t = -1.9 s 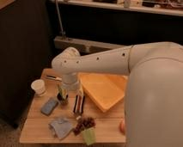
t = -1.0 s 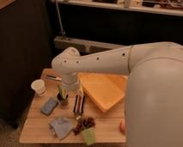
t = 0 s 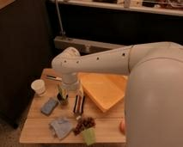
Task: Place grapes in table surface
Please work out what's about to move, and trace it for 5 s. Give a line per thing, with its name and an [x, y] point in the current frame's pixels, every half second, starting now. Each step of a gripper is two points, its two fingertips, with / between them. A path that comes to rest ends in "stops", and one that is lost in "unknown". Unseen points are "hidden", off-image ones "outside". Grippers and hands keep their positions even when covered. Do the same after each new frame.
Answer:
bunch of dark grapes: [85, 125] [85, 125] [85, 125] [85, 125] [85, 125] [84, 126] [84, 125] [87, 119] [90, 108] [91, 101] [92, 101]
green spatula with wooden handle: [87, 132] [87, 132] [87, 132] [87, 132] [87, 132] [87, 132] [88, 132] [93, 122] [96, 111] [95, 113] [99, 114]
robot's right gripper: [65, 96]/[82, 95] [71, 101]/[88, 100] [79, 109]/[95, 110] [84, 113]/[100, 116] [84, 118]/[100, 121] [82, 121]/[98, 124] [86, 121]/[92, 122] [89, 113]/[90, 113] [89, 104]/[90, 104] [92, 98]/[94, 98] [91, 99]/[92, 99]

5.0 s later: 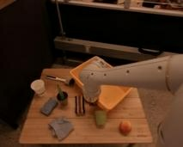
bunch of dark grapes: [92, 101] [93, 102] [93, 102] [90, 102] [83, 102] [77, 102] [68, 102] [60, 106] [56, 111] [55, 112] [55, 113]
robot's right gripper: [91, 99]/[92, 99] [83, 94]/[85, 94] [92, 96]/[93, 96] [90, 95]/[91, 96] [84, 93]/[85, 94] [75, 94]/[76, 95] [65, 96]/[66, 97] [55, 103]/[56, 103] [53, 106]/[54, 105] [52, 108]/[53, 107] [52, 109]/[53, 108]

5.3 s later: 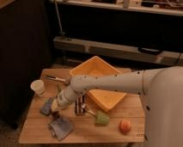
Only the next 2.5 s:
robot's right gripper: [53, 109]/[54, 108] [52, 109]/[53, 108] [49, 110]/[57, 109] [45, 112]/[63, 110] [47, 112]/[65, 111] [47, 112]/[65, 111]

